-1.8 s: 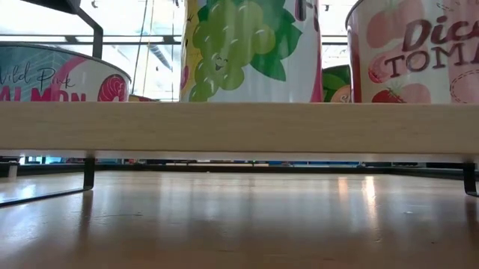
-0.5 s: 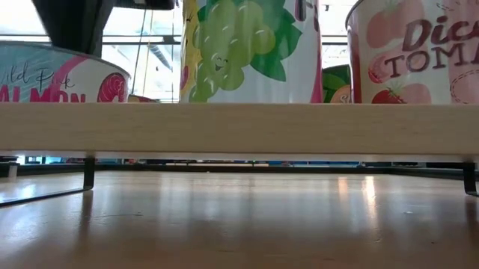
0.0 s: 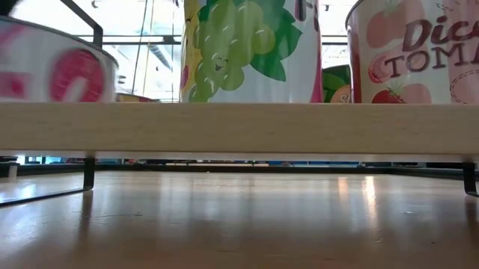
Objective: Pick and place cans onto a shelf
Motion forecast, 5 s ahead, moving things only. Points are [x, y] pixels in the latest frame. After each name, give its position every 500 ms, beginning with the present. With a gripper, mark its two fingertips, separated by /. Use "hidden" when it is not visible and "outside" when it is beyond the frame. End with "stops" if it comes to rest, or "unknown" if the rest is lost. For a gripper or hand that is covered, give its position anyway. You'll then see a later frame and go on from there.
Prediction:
wild pink salmon can: [41, 75] [34, 69] [34, 69] [23, 72] [28, 76] [32, 77] stops
tall fruit can with grapes picture: [251, 45] [251, 45] [251, 45] [250, 45] [250, 45] [250, 45] [250, 45] [248, 45] [241, 47] [236, 46] [231, 44]
robot's left gripper: outside [32, 30]/[32, 29] [51, 37]/[51, 37] [40, 50]/[40, 50] [56, 61]/[56, 61] [58, 61]/[58, 61] outside outside outside outside outside

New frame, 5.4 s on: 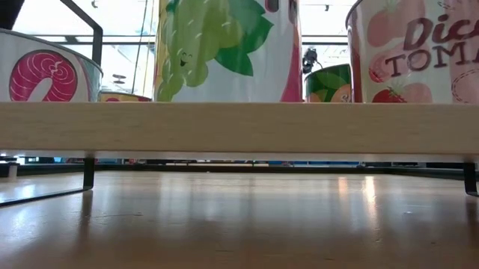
robot's left gripper: [236, 38]/[236, 38] [239, 44]/[239, 44] [226, 48]/[226, 48] [217, 46]/[217, 46] outside [336, 52]/[336, 52] [326, 79]/[326, 79] [321, 76]/[322, 76] outside outside outside

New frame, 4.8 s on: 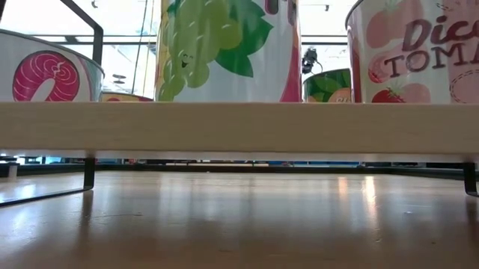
robot's left gripper: outside outside [163, 5]/[163, 5] [129, 39]/[129, 39] [122, 66]/[122, 66] stops
robot's right gripper: outside outside outside [367, 6]/[365, 9] [366, 63]/[365, 63] [367, 69]/[366, 70] stops

